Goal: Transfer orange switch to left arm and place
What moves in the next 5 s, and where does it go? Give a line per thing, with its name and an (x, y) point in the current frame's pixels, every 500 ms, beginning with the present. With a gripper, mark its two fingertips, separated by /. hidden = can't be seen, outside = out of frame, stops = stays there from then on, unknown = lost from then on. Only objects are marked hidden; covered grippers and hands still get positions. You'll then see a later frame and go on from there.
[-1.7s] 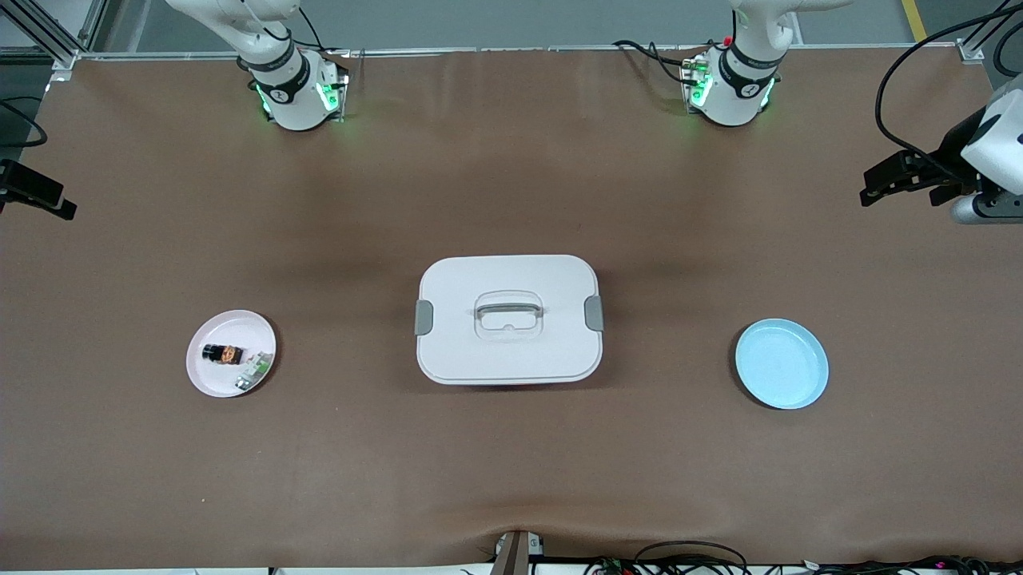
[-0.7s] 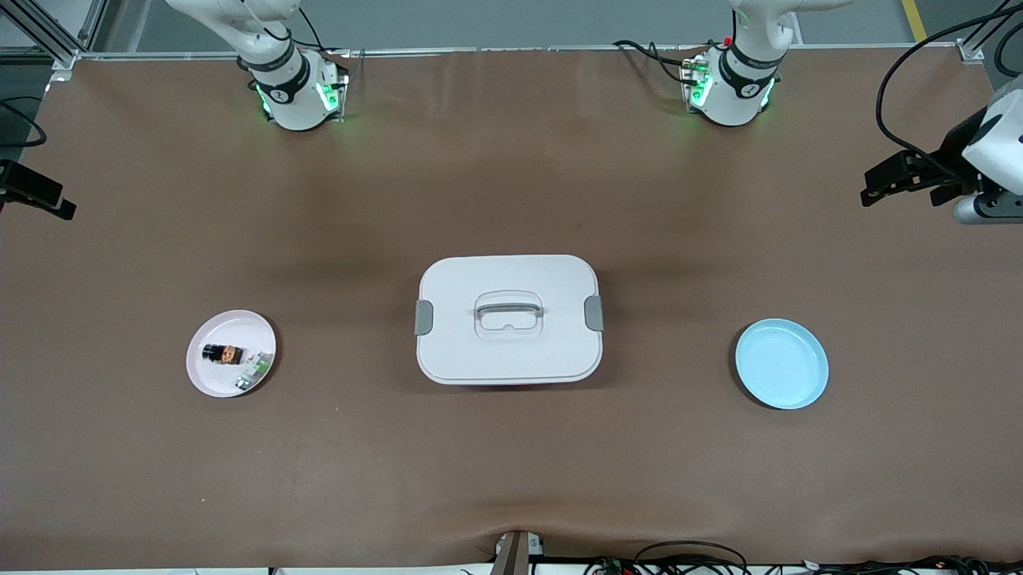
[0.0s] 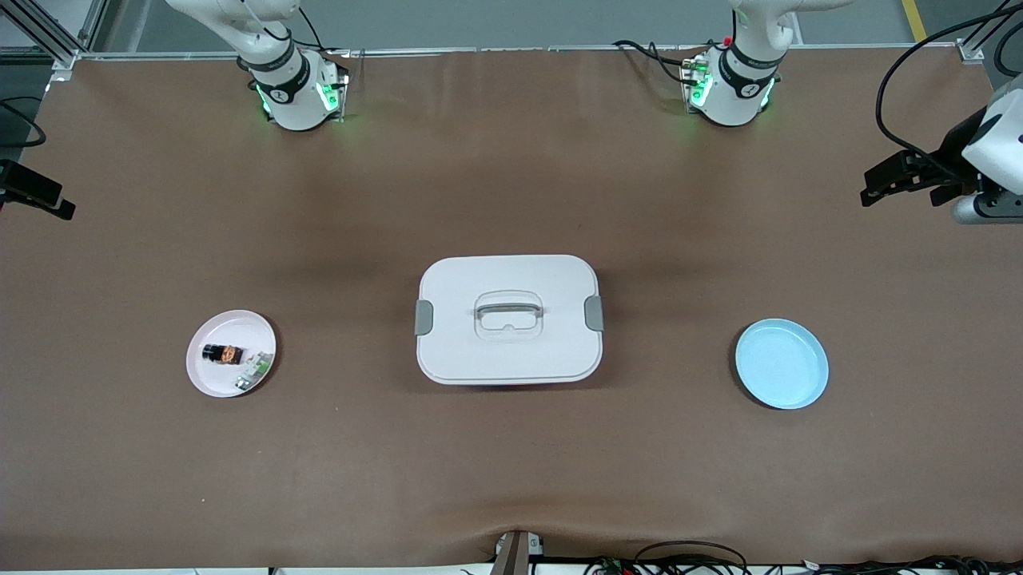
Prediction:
robot's left gripper: (864, 201)/(928, 201) (865, 201)/(929, 201) (865, 201)/(929, 201) (865, 201)/(930, 201) (865, 202)/(928, 202) (864, 203)/(928, 202) (864, 203)/(928, 202) (864, 203)/(928, 202) (791, 185)/(858, 196) (698, 197)/(748, 218) (611, 236)/(660, 265)

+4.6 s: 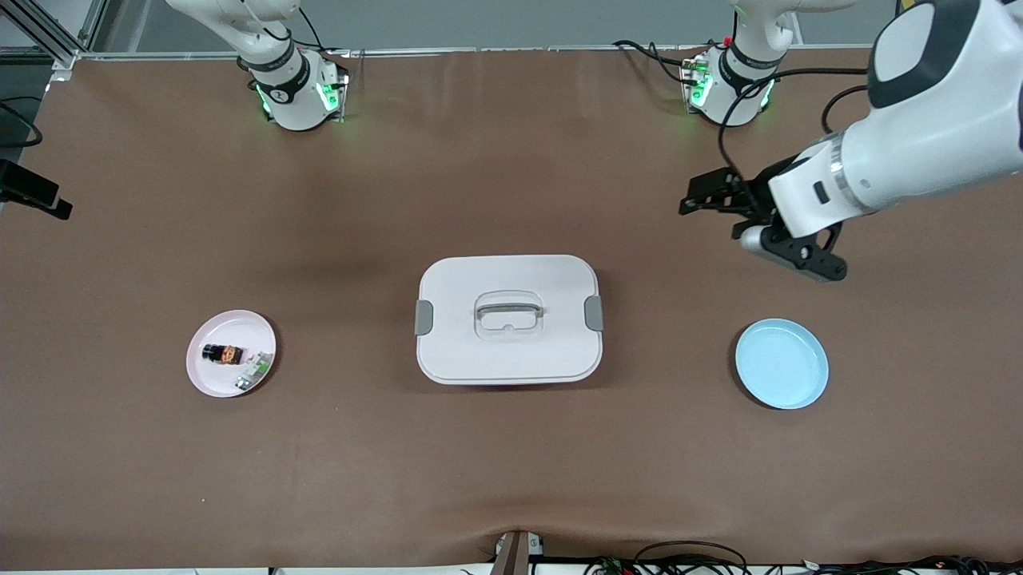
robot's left gripper: (679, 210)/(728, 232) (595, 246)/(644, 275) (572, 250)/(611, 278) (560, 240)/(602, 272) (572, 267)/(614, 295) (541, 285)/(583, 312) (468, 272)/(513, 294) (434, 243)/(478, 258) (445, 226)/(487, 241) (499, 254)/(538, 272) (516, 257)/(553, 274)
robot's right gripper: (0, 207)/(67, 213) (0, 207)/(66, 213) outside/(66, 213) (7, 245)/(72, 251) (57, 301)/(115, 306) (123, 327)/(172, 332) (160, 335)/(203, 341) (176, 342)/(216, 349) (192, 343)/(231, 350) stops

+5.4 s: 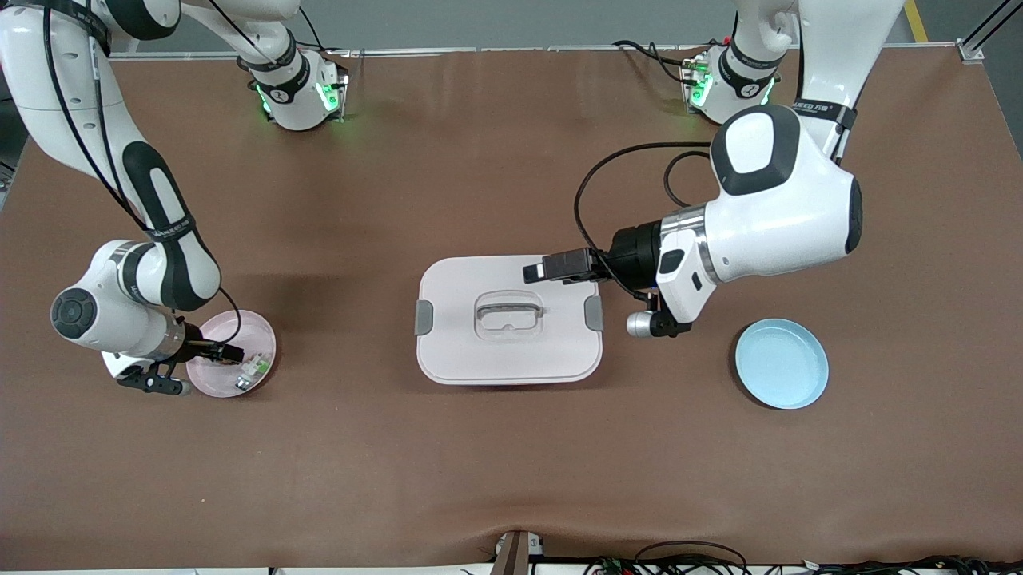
orange and black switch: (222, 355) (222, 355) (225, 339) (242, 320) (268, 297) (293, 282) (336, 267) (367, 257) (389, 248) (399, 240) (406, 237)
robot's left gripper: (524, 275)/(559, 277) (558, 296)/(592, 304) (563, 292)/(598, 302) (511, 281)/(547, 276) (430, 269)/(468, 263) (409, 254)/(447, 249) (384, 232)/(425, 230) (375, 227)/(416, 224) (372, 227)/(412, 224) (375, 233)/(415, 229) (377, 236)/(410, 232)
robot's right gripper: (198, 350)/(236, 357) (201, 351)/(229, 357) (209, 336)/(234, 346) (224, 306)/(241, 330) (251, 269)/(263, 304) (287, 254)/(296, 292) (330, 238)/(340, 278) (369, 227)/(380, 267) (377, 222)/(387, 262) (398, 207)/(409, 246) (400, 206)/(410, 245)

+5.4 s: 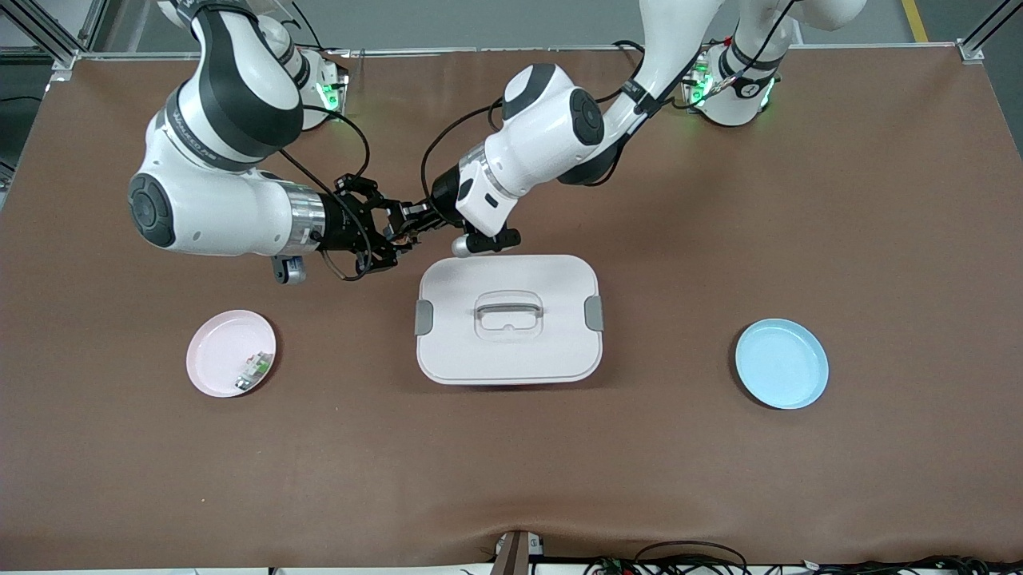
orange and black switch: (406, 238) (406, 238) (402, 237) (416, 238) (473, 234) (576, 228) (680, 263) (782, 306) (835, 332) (819, 328) (808, 339)
robot's left gripper: (385, 236)/(401, 234) (385, 236)/(401, 234) (385, 236)/(401, 235) (394, 237)/(411, 238) (455, 230)/(474, 233) (563, 216)/(581, 224) (668, 238)/(683, 253) (772, 287)/(781, 306) (808, 318)/(814, 336) (796, 315)/(801, 332) (805, 323)/(809, 338)
robot's right gripper: (397, 207)/(407, 246) (397, 207)/(407, 246) (393, 200)/(407, 252) (337, 215)/(367, 255) (234, 231)/(279, 252) (150, 254)/(209, 257) (38, 248)/(104, 246) (36, 241)/(101, 246) (29, 241)/(96, 246) (23, 239)/(90, 244) (20, 233)/(86, 234)

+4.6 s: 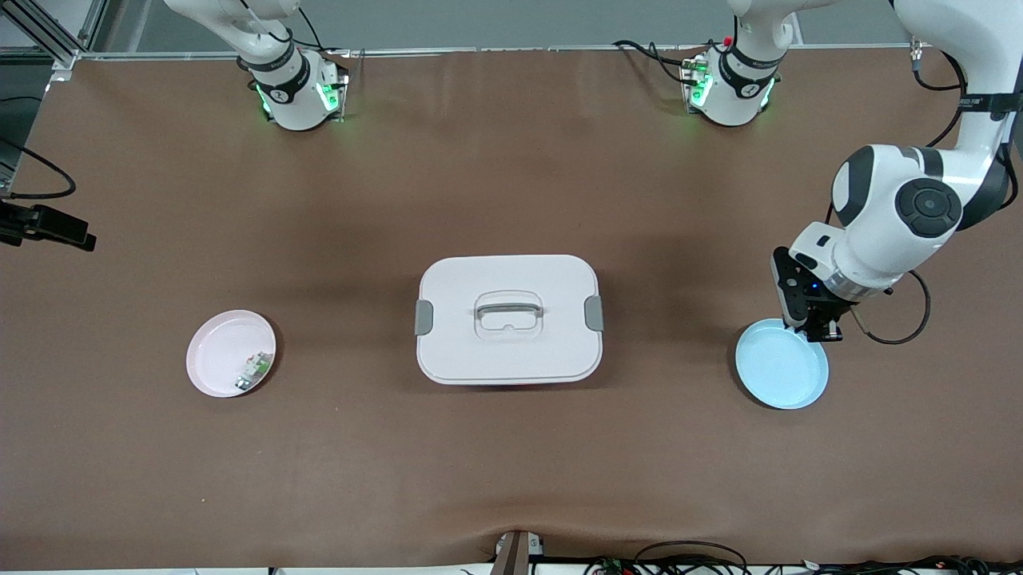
orange and black switch: (817, 327) (807, 340) (797, 353) (787, 361) stops
robot's left gripper: (795, 316)/(800, 332) (804, 324)/(807, 339) (788, 344)/(791, 360) (781, 358)/(784, 373) (771, 355)/(774, 370) (775, 355)/(780, 379) (782, 354)/(790, 397) (796, 342)/(815, 389) (804, 329)/(846, 373) (783, 324)/(837, 355) (819, 340)/(882, 356)
robot's right gripper: (23, 239)/(90, 244) (21, 232)/(87, 233) (21, 230)/(86, 230) (24, 225)/(89, 225) (14, 224)/(78, 225) (8, 223)/(69, 225) (11, 225)/(77, 226) (9, 225)/(76, 226) outside/(65, 225) stops

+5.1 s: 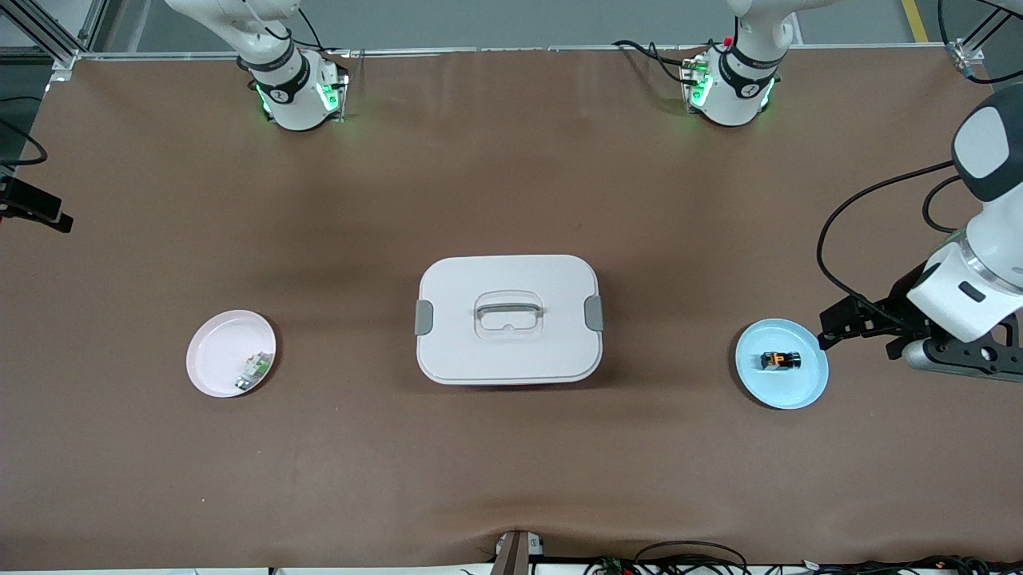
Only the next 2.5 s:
robot's left gripper: (823, 344)/(886, 354) (847, 337)/(914, 338) (851, 285)/(916, 284) (865, 239)/(925, 235) (869, 235)/(932, 234) (883, 247)/(951, 245)

